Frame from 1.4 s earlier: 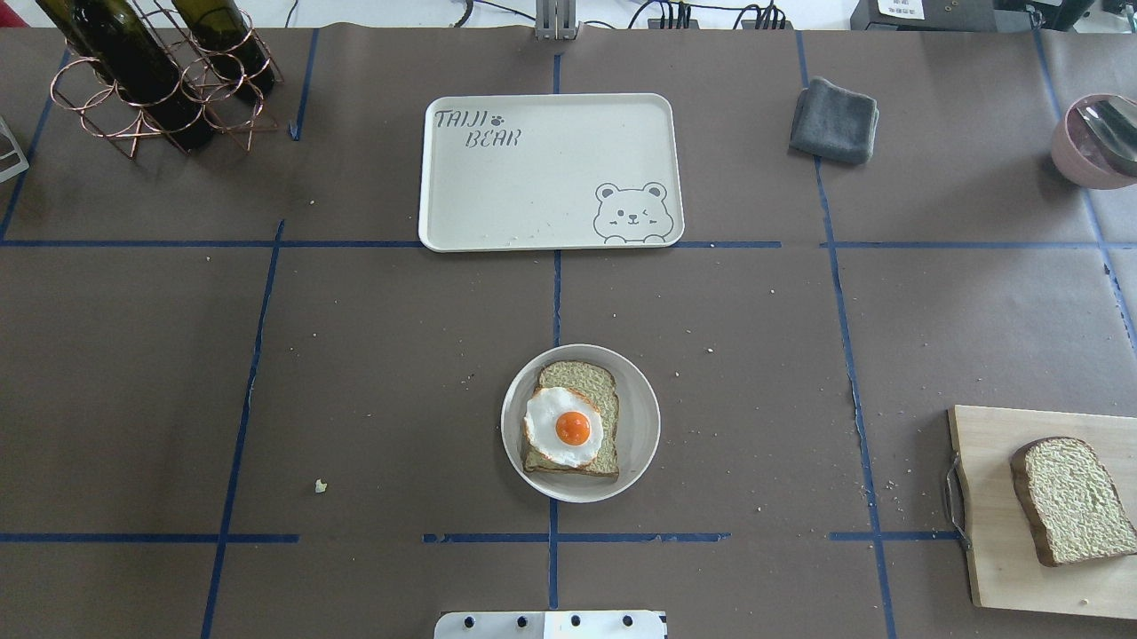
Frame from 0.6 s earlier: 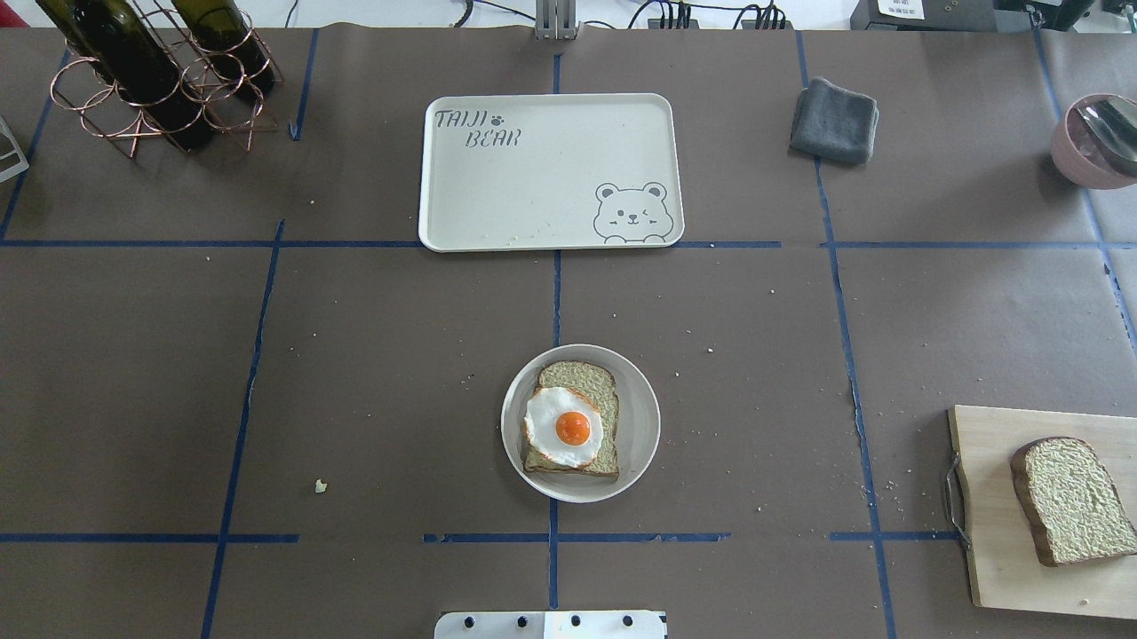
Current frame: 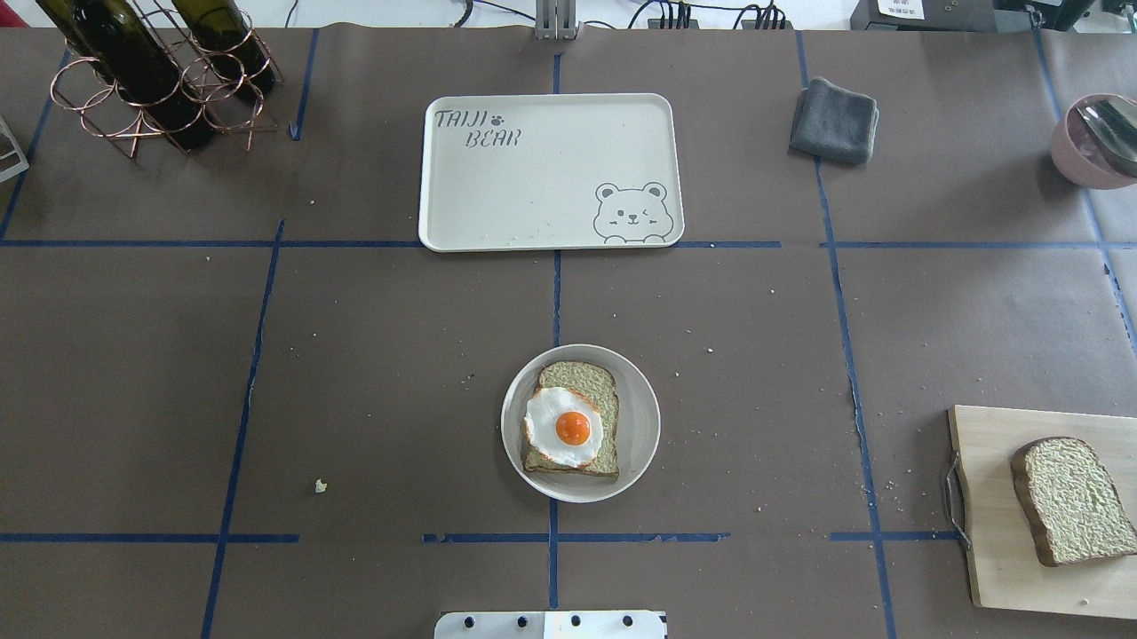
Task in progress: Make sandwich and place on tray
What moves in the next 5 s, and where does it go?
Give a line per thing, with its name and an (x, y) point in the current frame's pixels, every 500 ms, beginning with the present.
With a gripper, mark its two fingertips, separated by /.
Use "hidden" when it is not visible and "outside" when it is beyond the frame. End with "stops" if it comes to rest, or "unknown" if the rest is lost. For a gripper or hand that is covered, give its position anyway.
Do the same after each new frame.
robot's left gripper: outside (19, 148)/(70, 182) (116, 184)/(173, 201) (225, 229)/(286, 233) (276, 242)/(338, 241) stops
robot's right gripper: outside outside outside outside (1077, 447)/(1135, 452) (1071, 477)/(1129, 480) (1084, 501)/(1134, 502) (1089, 504)/(1118, 505) (1092, 506)/(1118, 506) (1094, 506)/(1117, 506) (1096, 503)/(1105, 503)

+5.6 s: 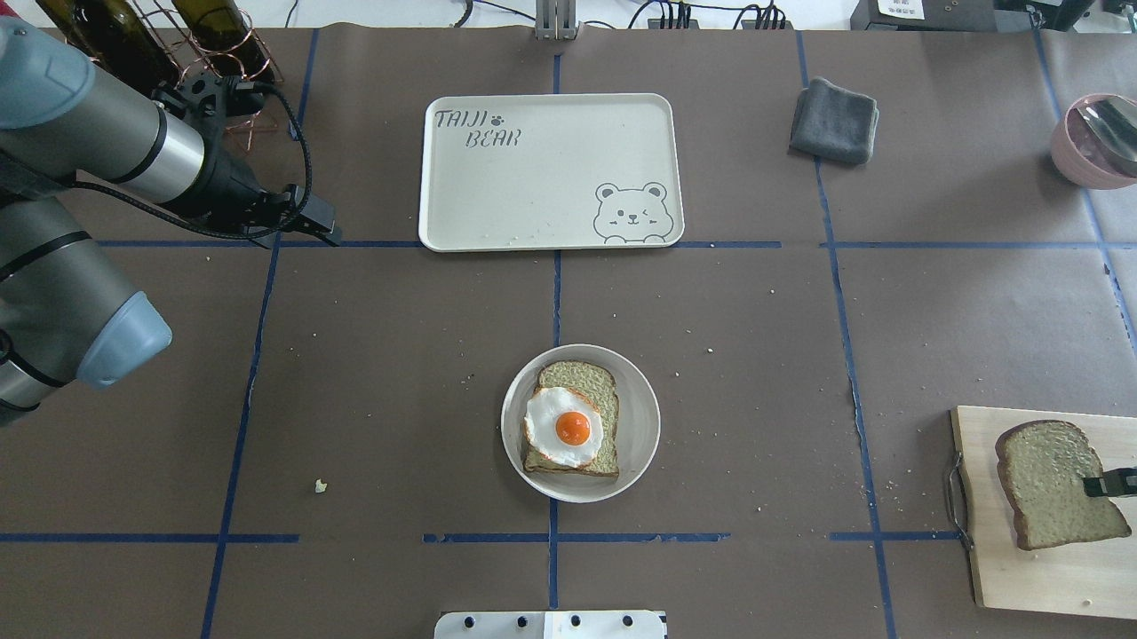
plain bread slice: (1059, 485) (970, 391) (791, 322) (677, 336) (594, 383) (571, 399) (571, 403) stops
robot's left gripper: (274, 242)/(336, 241) (279, 244)/(341, 242) (279, 246)/(341, 244) (277, 248)/(339, 246) (275, 249)/(337, 247) (275, 249)/(337, 246) (288, 252)/(350, 248) (349, 286)/(413, 279) (418, 354)/(472, 345) (467, 411)/(503, 406) (481, 426)/(515, 422)
robot's right gripper: (1069, 463)/(1074, 463) (972, 377)/(975, 378) (780, 318)/(784, 319) (642, 359)/(647, 360) (606, 395)/(611, 396) (603, 419)/(608, 420) (598, 407)/(625, 411) (639, 327)/(704, 342) (729, 285)/(798, 291) (810, 277)/(879, 276) (858, 269)/(926, 268)

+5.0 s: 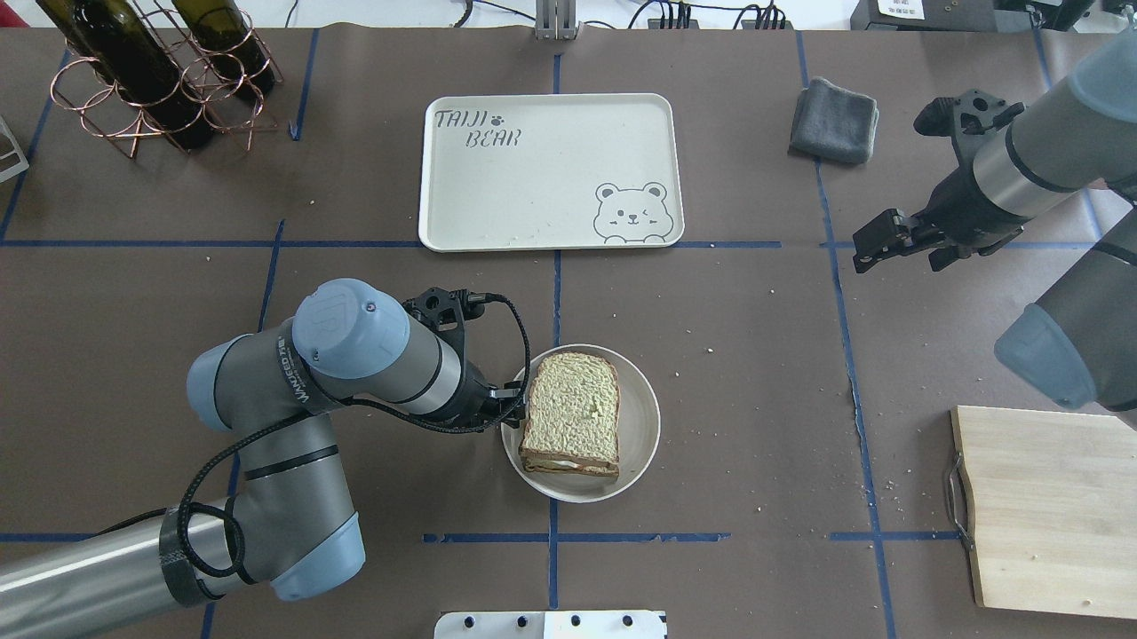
plain bread slice: (572, 408) (572, 408) (573, 408) (577, 406) (591, 393) (589, 343) (572, 231) (562, 179) (556, 154) stops
round white plate: (581, 422) (581, 422) (581, 422) (583, 421) (599, 407) (598, 360) (582, 253) (572, 200) (564, 173) (559, 165) (556, 165)
bread slice with egg: (572, 419) (572, 419) (573, 419) (577, 417) (591, 405) (592, 361) (580, 259) (571, 208) (563, 182) (560, 173) (558, 172)
fried egg: (563, 426) (563, 426) (564, 426) (569, 424) (584, 412) (585, 367) (573, 257) (564, 205) (558, 178) (554, 170) (552, 169)
robot's left gripper: (481, 426)/(515, 422) (487, 428)/(515, 424) (495, 427)/(521, 424) (502, 428)/(520, 426) (517, 422)/(519, 422) (521, 384)/(523, 383) (508, 284)/(510, 282) (499, 235)/(501, 234) (508, 215)/(509, 213) (508, 209)/(513, 204) (474, 225)/(506, 195)
robot's right gripper: (858, 269)/(926, 268) (886, 267)/(954, 264) (893, 264)/(962, 262) (900, 261)/(968, 260) (927, 254)/(996, 251) (1007, 262)/(1074, 251) (1128, 293)/outside outside stops

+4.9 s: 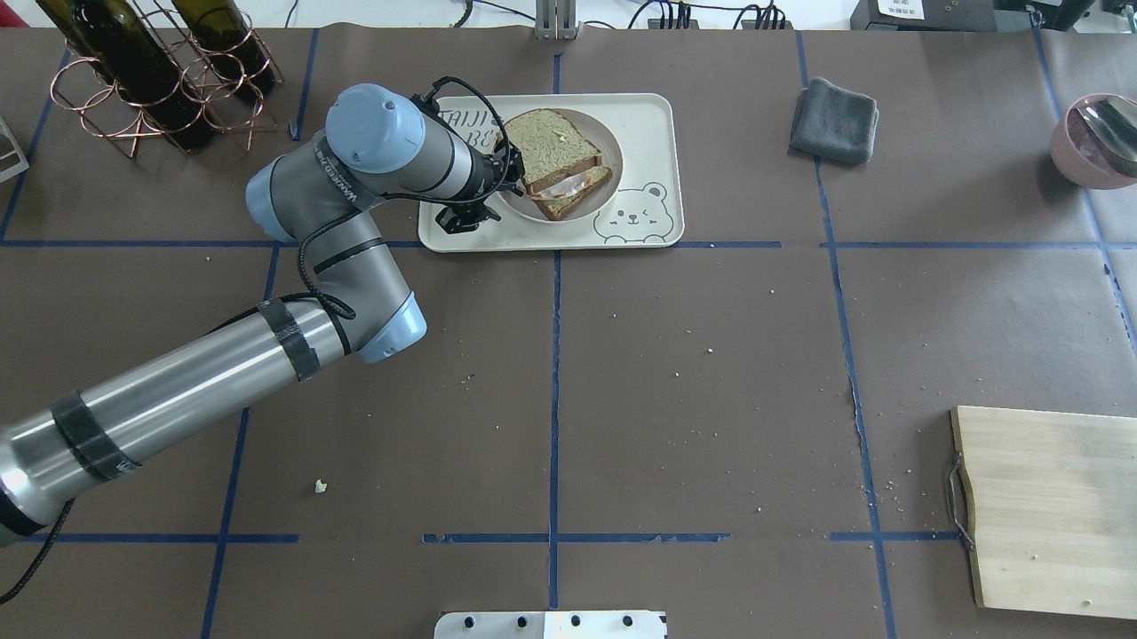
robot's left gripper: (489, 219)/(514, 194) (423, 234)/(474, 198) (315, 228)/(379, 213) (155, 199)/(229, 203) outside/(55, 169) outside outside outside stops

